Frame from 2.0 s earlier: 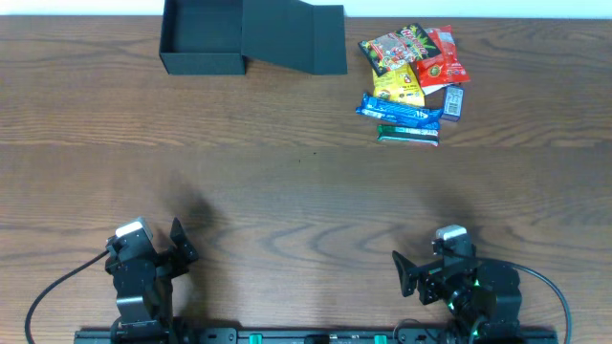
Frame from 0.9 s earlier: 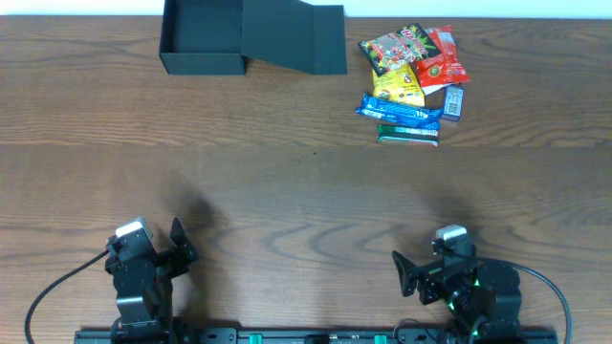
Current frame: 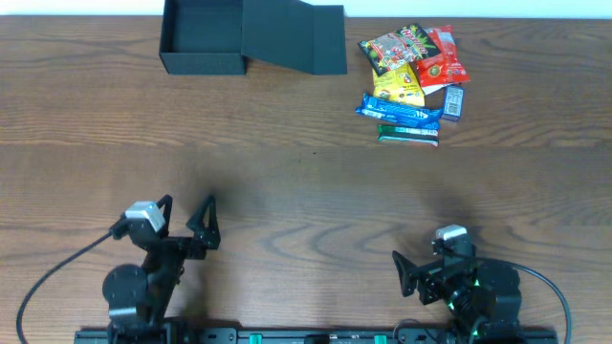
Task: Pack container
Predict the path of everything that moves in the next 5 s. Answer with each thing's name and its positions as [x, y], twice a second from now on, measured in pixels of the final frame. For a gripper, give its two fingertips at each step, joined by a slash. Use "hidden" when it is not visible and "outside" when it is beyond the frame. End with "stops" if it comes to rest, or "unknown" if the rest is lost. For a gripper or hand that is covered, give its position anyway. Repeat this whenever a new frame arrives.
black box with hinged lid: [249, 36] [249, 36] [249, 36] [249, 36] [249, 36] [249, 37] [249, 57] [252, 83] [267, 99] stops
Haribo candy bag: [399, 49] [396, 46] [386, 39] stops
robot's left gripper: [168, 196]/[208, 196] [161, 128]/[206, 127] [157, 34]/[202, 34] [179, 21]/[208, 26] [200, 36]/[201, 36] [188, 50]/[189, 50] [201, 86]/[202, 86] [242, 122]/[243, 123] [283, 138]/[284, 138] [288, 85]/[305, 93] [295, 113]/[310, 127]

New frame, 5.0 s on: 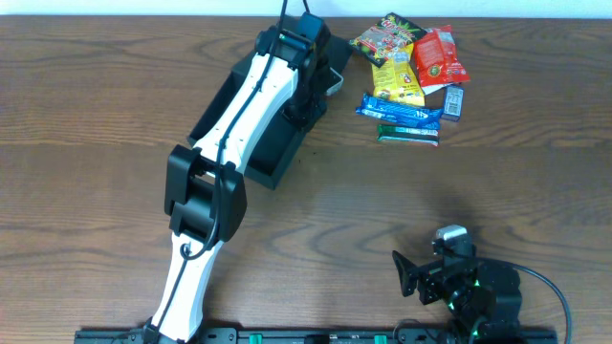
black box with hinged lid: [268, 101] [268, 102] [270, 104] [264, 105] [260, 105] [267, 105] [277, 109] stops
robot's left gripper: [295, 113]/[310, 127] [298, 134]/[304, 139] [299, 139]/[300, 139] [296, 137]/[296, 137] [301, 126]/[302, 126] [315, 122]/[315, 122] [324, 128]/[325, 128] [307, 126]/[348, 129] [252, 70]/[304, 82] [217, 102]/[273, 119] [138, 163]/[208, 181]

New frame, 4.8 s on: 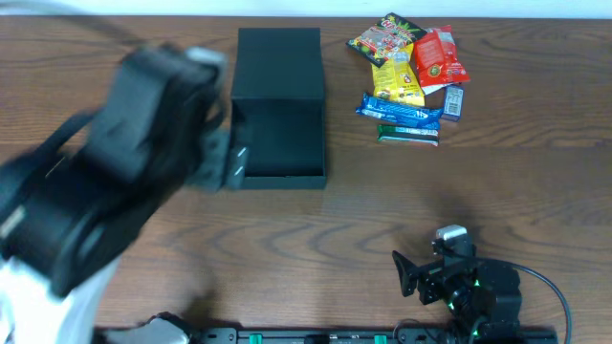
Haribo candy bag: [386, 39] [386, 39] [386, 39] [386, 39] [385, 39] [384, 39] [384, 39] [385, 40] [385, 40] [378, 49] [369, 54]
yellow snack bag: [397, 76] [397, 76] [397, 76] [397, 76] [397, 76] [397, 76] [397, 78] [397, 80] [398, 81] [399, 87] [399, 89]
blue cookie packet: [399, 112] [399, 112] [399, 112] [399, 112] [399, 112] [399, 112] [399, 115] [399, 116] [399, 118] [401, 124] [402, 126]
robot's left gripper: [163, 121]/[232, 139] [158, 199]/[217, 218] [168, 216]/[223, 235] [178, 202]/[233, 220] [192, 152]/[246, 164] [183, 132]/[233, 135] [172, 132]/[221, 131] [163, 132]/[212, 131] [156, 132]/[205, 130] [156, 130]/[205, 129] [156, 123]/[205, 122]
robot's right gripper: [396, 254]/[437, 239] [397, 254]/[439, 239] [389, 243]/[422, 239] [398, 219]/[411, 224] [400, 123]/[424, 142] [385, 5]/[419, 25] [352, 35]/[389, 45] [374, 49]/[394, 50] [387, 51]/[387, 51] [373, 55]/[373, 55] [373, 33]/[373, 33]

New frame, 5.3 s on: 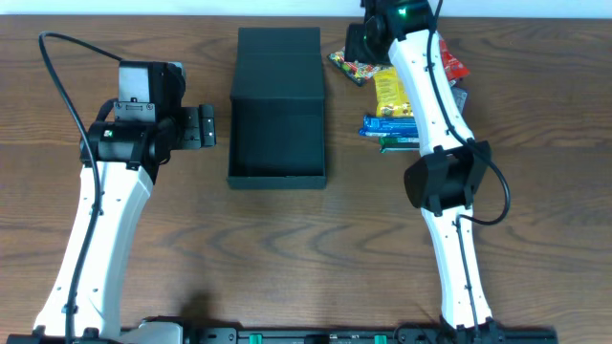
Haribo candy bag: [367, 55] [366, 54] [366, 54] [366, 54] [366, 54] [366, 54] [366, 53] [366, 53] [363, 46] [341, 38] [306, 47]
robot's left gripper: [155, 119]/[205, 119] [155, 117]/[205, 119] [155, 114]/[205, 116] [165, 113]/[213, 116] [166, 112]/[214, 115] [166, 114]/[214, 117] [166, 113]/[214, 117] [166, 112]/[214, 116] [166, 112]/[214, 117] [165, 110]/[213, 115] [162, 104]/[211, 109]
robot's right gripper: [350, 55]/[371, 58] [361, 78]/[380, 85] [375, 103]/[391, 107] [383, 97]/[402, 98] [413, 113]/[435, 117] [346, 83]/[369, 90] [348, 82]/[371, 96] [347, 75]/[366, 89] [354, 70]/[359, 74] [349, 45]/[349, 45] [304, 63]/[304, 63]

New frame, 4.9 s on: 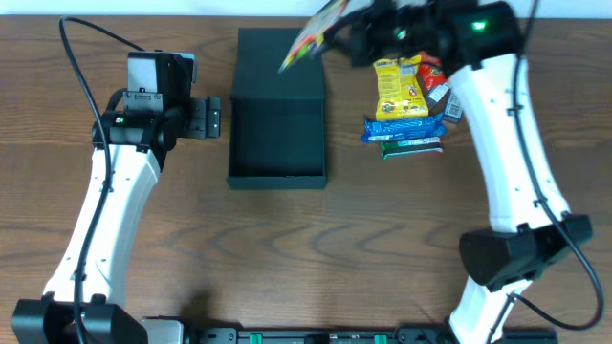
Haribo candy bag: [314, 34] [254, 127] [258, 154] [267, 149] [271, 147] [267, 147] stops
robot's left gripper: [164, 104]/[212, 109] [134, 99]/[184, 99] [135, 99]/[185, 99] [135, 99]/[185, 99] [136, 98]/[186, 98] [137, 99]/[187, 99] [138, 99]/[187, 99] [138, 100]/[188, 101] [139, 105]/[188, 106] stops
robot's right gripper: [317, 43]/[317, 43] [256, 126]/[256, 126] [258, 154]/[258, 154] [264, 157]/[298, 149] [289, 144]/[289, 144] [274, 155]/[274, 155] [265, 125]/[287, 117] [311, 60]/[358, 47] [383, 75]/[427, 72] [377, 91]/[417, 90] [394, 90]/[405, 90]

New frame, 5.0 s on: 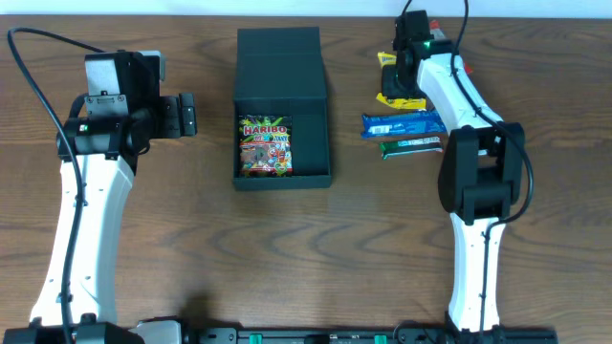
yellow snack bag: [402, 81] [414, 32] [357, 87] [300, 143] [299, 148] stops
robot's right gripper: [394, 90]/[405, 90] [402, 44]/[416, 44] [338, 92]/[351, 92] [295, 149]/[306, 149] [289, 149]/[324, 151] [306, 128]/[306, 128] [303, 167]/[303, 167] [301, 144]/[301, 144] [294, 149]/[294, 149] [302, 151]/[302, 151] [328, 35]/[381, 32]

